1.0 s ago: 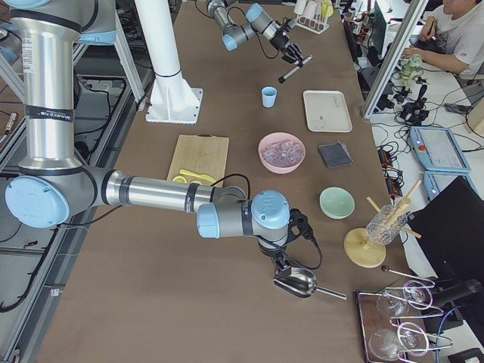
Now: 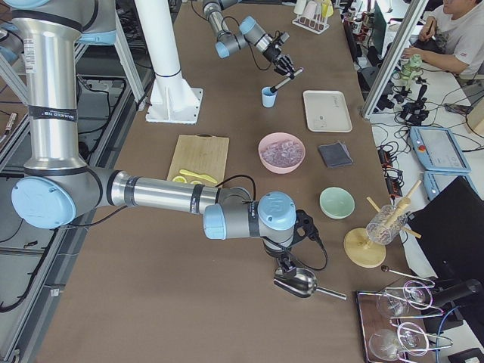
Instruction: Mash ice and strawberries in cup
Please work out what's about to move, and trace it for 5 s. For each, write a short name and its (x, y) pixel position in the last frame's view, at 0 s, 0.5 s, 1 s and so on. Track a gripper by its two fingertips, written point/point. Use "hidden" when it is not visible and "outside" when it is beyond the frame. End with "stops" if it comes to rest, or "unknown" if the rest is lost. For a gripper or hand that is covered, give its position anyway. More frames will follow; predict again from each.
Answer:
steel muddler with black tip: (287, 80) (291, 69) (295, 58) (289, 35) (283, 17) (278, 22) (274, 27) (273, 32) (272, 36) stops
robot's left gripper: (294, 77)/(293, 79) (290, 79)/(288, 82) (309, 51)/(307, 54) (314, 22)/(313, 24) (290, 19)/(290, 21) (281, 25)/(281, 27) (280, 33)/(279, 34) (287, 25)/(286, 30) outside/(296, 0) outside outside/(291, 1)
robot's right gripper: (271, 247)/(286, 271) (271, 247)/(285, 272) (272, 247)/(286, 271) (279, 242)/(295, 268) (282, 246)/(297, 273) (284, 240)/(298, 267) (284, 238)/(298, 266) (282, 246)/(296, 273) (279, 250)/(292, 278) (278, 254)/(292, 282) (295, 242)/(310, 269)

